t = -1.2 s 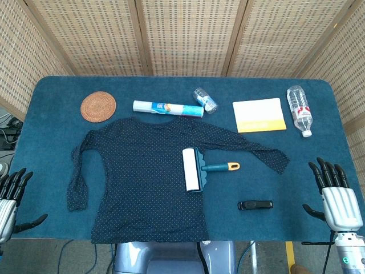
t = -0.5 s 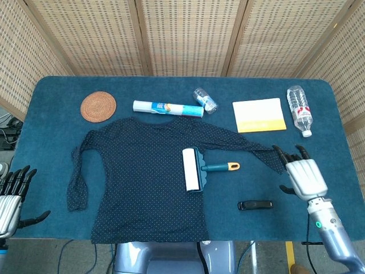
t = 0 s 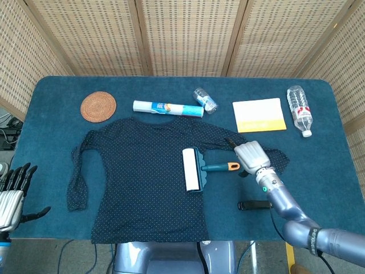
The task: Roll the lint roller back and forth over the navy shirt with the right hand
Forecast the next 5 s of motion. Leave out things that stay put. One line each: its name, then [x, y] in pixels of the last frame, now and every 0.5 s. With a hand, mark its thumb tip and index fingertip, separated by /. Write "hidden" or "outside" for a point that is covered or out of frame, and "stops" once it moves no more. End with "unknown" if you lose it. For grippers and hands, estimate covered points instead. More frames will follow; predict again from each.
teal lint roller with white roll: [203, 169] [203, 169] [203, 169] [202, 167] [201, 161] [204, 149] [194, 157] [173, 178] [160, 196] [183, 165] [192, 154]
right robot hand: [240, 175]/[225, 138] [226, 177]/[216, 154] [221, 176]/[212, 157] [220, 173]/[211, 156] [221, 162]/[210, 151] [224, 133]/[206, 142] [213, 140]/[195, 151] [190, 159]/[173, 171] [172, 174]/[158, 187] [196, 147]/[182, 159] [205, 136]/[190, 148]

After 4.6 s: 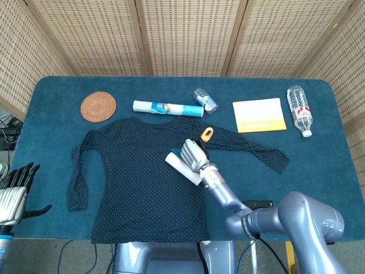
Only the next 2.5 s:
teal lint roller with white roll: [189, 158] [193, 153] [170, 182] [170, 182] [192, 164] [208, 150]
right robot hand: [201, 141]/[187, 153] [205, 135]/[191, 147] [180, 163]/[169, 175] [180, 162]/[170, 176] [205, 146]/[192, 158] [227, 133]/[205, 134]

